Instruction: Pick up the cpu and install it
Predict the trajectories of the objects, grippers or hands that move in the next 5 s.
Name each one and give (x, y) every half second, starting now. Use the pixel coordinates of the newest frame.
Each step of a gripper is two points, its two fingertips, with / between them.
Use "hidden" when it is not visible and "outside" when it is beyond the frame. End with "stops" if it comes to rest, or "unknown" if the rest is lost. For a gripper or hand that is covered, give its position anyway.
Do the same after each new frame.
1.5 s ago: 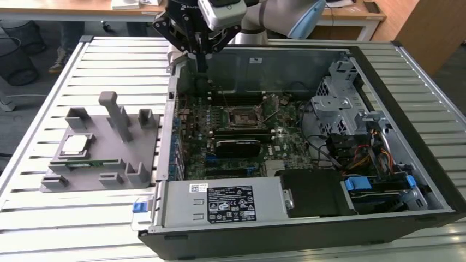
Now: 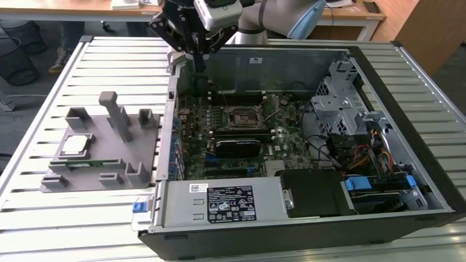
gripper: (201, 72)/(201, 72) (200, 73)/(200, 73) (199, 73)/(199, 73) (198, 73)/(198, 73) (196, 73)/(196, 73) (195, 73)/(195, 73) (193, 73)/(193, 73) (192, 73)/(191, 73) (190, 73)/(190, 73) stops

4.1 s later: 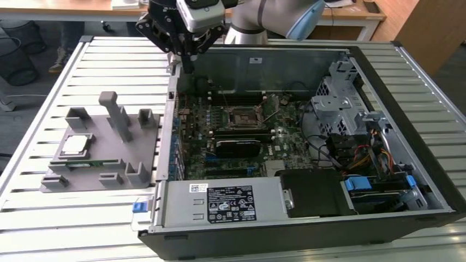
gripper: (190, 73)/(190, 73) (188, 73)/(188, 73) (187, 74)/(187, 74) (185, 74)/(184, 74) (183, 74)/(183, 74) (181, 74)/(181, 74) (180, 74)/(179, 74) (178, 74)/(178, 74) (176, 74)/(176, 74) stops

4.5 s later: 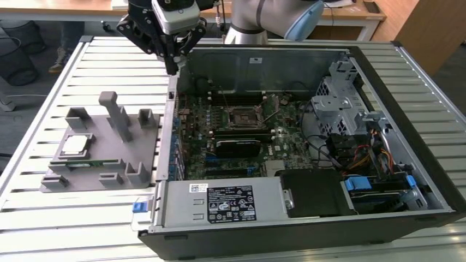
gripper: (175, 75)/(175, 75) (173, 75)/(173, 75) (172, 75)/(172, 75) (170, 75)/(170, 75) (169, 75)/(169, 75) (167, 75)/(167, 75) (166, 75)/(166, 75) (165, 76)/(164, 76) (163, 76)/(163, 76) stops

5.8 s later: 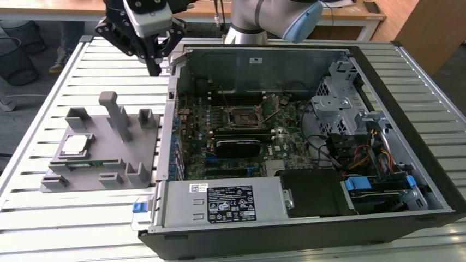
gripper: (158, 76)/(157, 76) (156, 76)/(156, 76) (155, 77)/(154, 77) (153, 77)/(153, 77) (151, 77)/(151, 77) (150, 77)/(149, 77) (147, 77)/(147, 77) (142, 77)/(142, 77) (133, 77)/(133, 77) (123, 77)/(123, 77) (113, 77)/(113, 77)

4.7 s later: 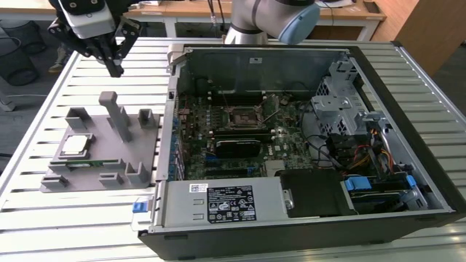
gripper: (119, 77)/(119, 77) (109, 77)/(109, 77) (101, 76)/(100, 76) (95, 77)/(95, 77) (92, 77)/(92, 77) (79, 78)/(79, 78) (66, 78)/(66, 78) (53, 79)/(52, 79) (42, 79)/(41, 79) (37, 79)/(36, 79) (34, 80)/(34, 80)

